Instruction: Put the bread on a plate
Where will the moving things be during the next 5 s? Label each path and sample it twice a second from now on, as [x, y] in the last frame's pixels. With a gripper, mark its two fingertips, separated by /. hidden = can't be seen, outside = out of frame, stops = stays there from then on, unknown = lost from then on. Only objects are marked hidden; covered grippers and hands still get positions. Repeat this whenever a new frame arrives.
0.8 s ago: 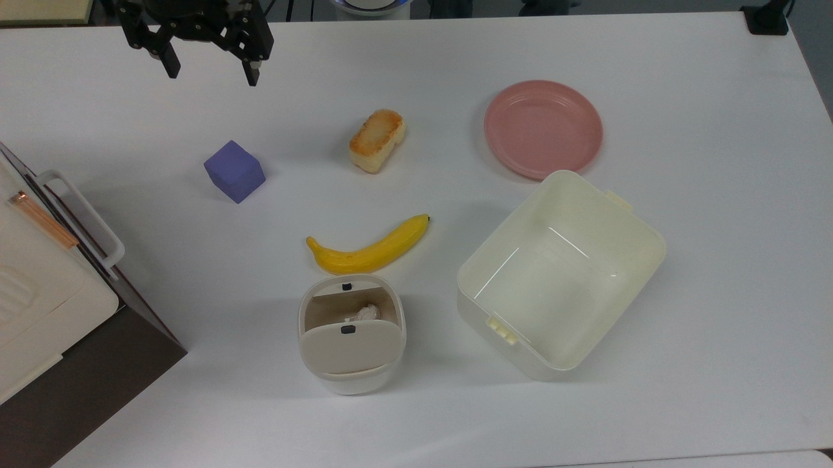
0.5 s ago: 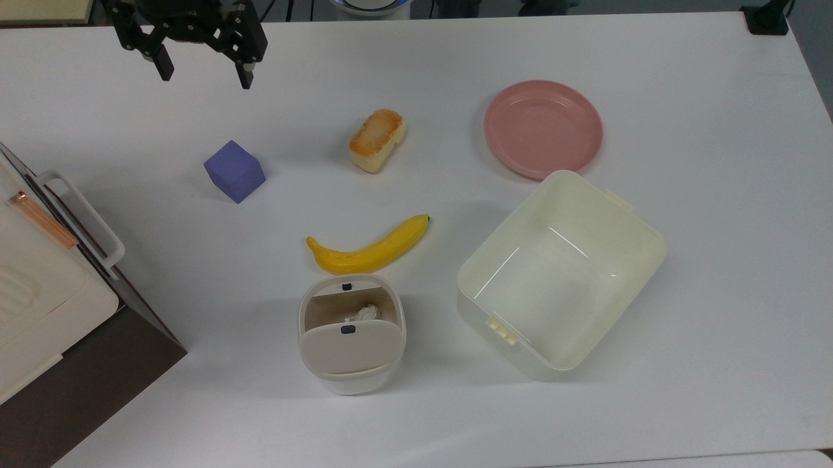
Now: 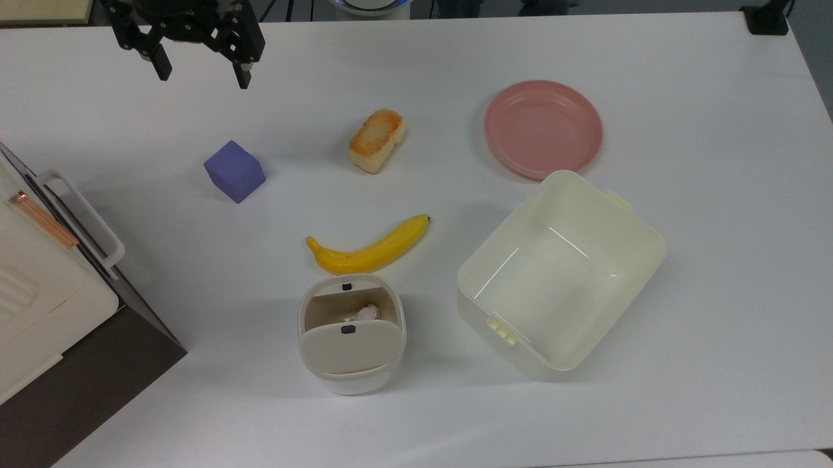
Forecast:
toasted bread piece: [377, 140] [377, 140] [377, 140] [377, 140] [377, 140] [377, 140] [377, 140] [377, 140] [379, 143] [411, 135] [498, 107]
gripper: [168, 75]/[242, 83] [169, 76]/[242, 84] [205, 86]/[273, 92] [260, 117]/[322, 123] [296, 105]/[356, 111] [339, 98]/[396, 106] [368, 101]/[423, 112] [362, 121]/[413, 134] [358, 137]/[405, 149] [387, 140]/[405, 144] [494, 105]/[516, 109]

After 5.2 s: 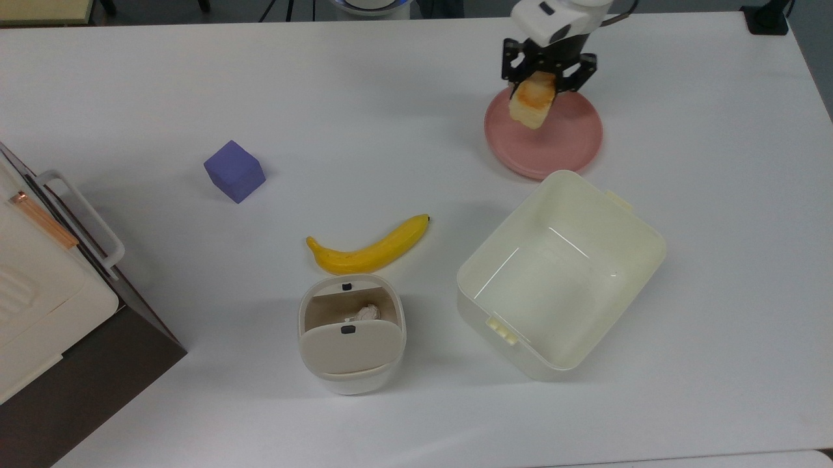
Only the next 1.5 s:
toasted bread piece: [535, 96] [535, 117] stops
crumpled white paper ball: hidden hidden [368, 169] [377, 184]
gripper: [518, 97]/[550, 103] [522, 109]/[573, 122] [481, 81]/[538, 99] [352, 59]/[417, 78]

